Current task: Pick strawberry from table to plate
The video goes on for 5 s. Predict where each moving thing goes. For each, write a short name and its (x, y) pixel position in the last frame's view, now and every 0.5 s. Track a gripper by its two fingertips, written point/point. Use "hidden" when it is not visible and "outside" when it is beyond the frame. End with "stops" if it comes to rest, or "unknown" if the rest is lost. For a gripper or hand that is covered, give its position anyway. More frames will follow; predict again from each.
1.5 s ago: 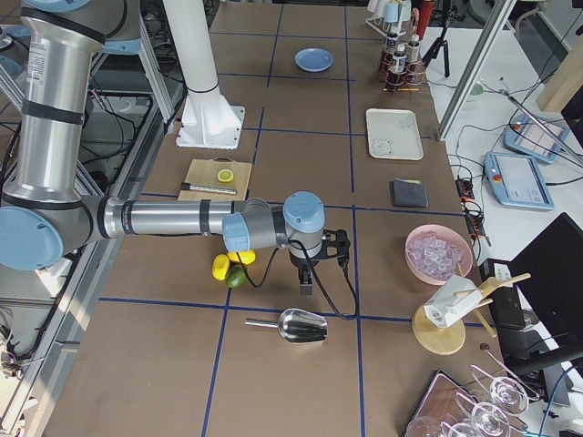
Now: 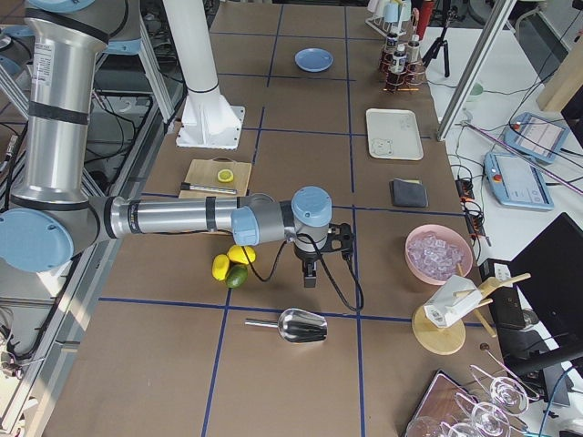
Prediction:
blue plate: (313, 60) (313, 60) (313, 60) (313, 60) (313, 61) (310, 69) (304, 93) (297, 117) (299, 122) (302, 127) (302, 129)
left gripper: (310, 288)/(310, 281) (309, 285)/(309, 279) (308, 281)/(308, 276) (308, 280)/(308, 274) (308, 278)/(308, 273) (308, 277)/(308, 272) (308, 276)/(308, 271) (309, 275)/(309, 269) (307, 272)/(307, 267) (305, 269)/(305, 264) (304, 267)/(304, 262)
right gripper: outside outside (316, 45)/(317, 41) (316, 47)/(316, 44) (315, 52)/(316, 48) (313, 62)/(313, 58) (305, 83)/(305, 80) (297, 105)/(298, 102) (300, 110)/(300, 107) (302, 115)/(303, 111) (303, 115)/(303, 111)

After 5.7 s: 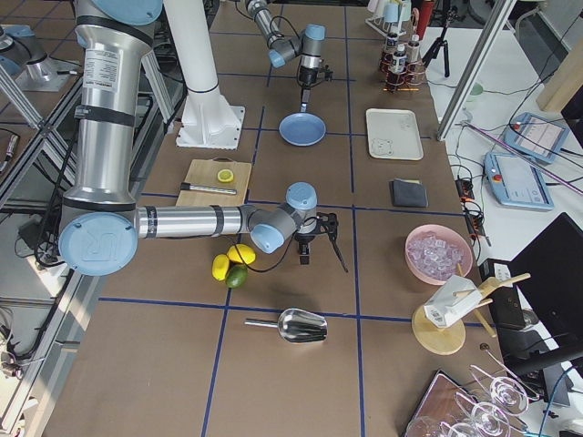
left gripper: (304, 264)/(304, 259) (304, 265)/(304, 260) (303, 261)/(303, 256) (301, 253)/(302, 249) (301, 209)/(302, 205) (300, 166)/(302, 161) (300, 129)/(302, 125) (300, 131)/(303, 126) (301, 132)/(304, 127) (300, 134)/(304, 129) (296, 137)/(300, 132)
right gripper: (303, 112)/(303, 108) (303, 112)/(303, 108) (303, 112)/(303, 108) (303, 111)/(303, 107) (304, 99)/(305, 95) (306, 87)/(307, 83) (308, 77)/(308, 73) stops

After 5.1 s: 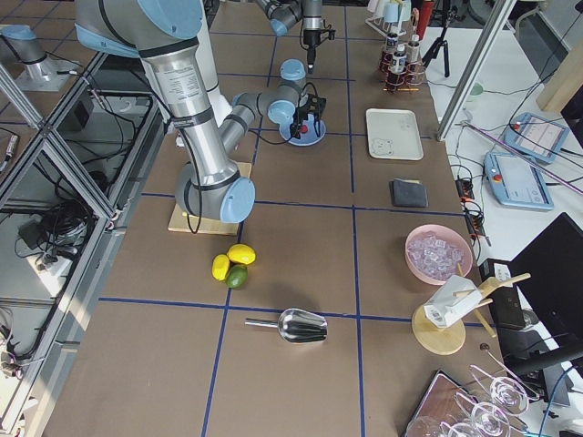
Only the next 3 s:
left gripper: (295, 137)/(299, 132) (307, 184)/(308, 179) (306, 220)/(307, 214) (304, 253)/(304, 247) (301, 286)/(301, 279) (298, 291)/(298, 285) (297, 292)/(297, 286)
right gripper: (311, 74)/(311, 70) (320, 52)/(320, 48) outside outside outside outside outside

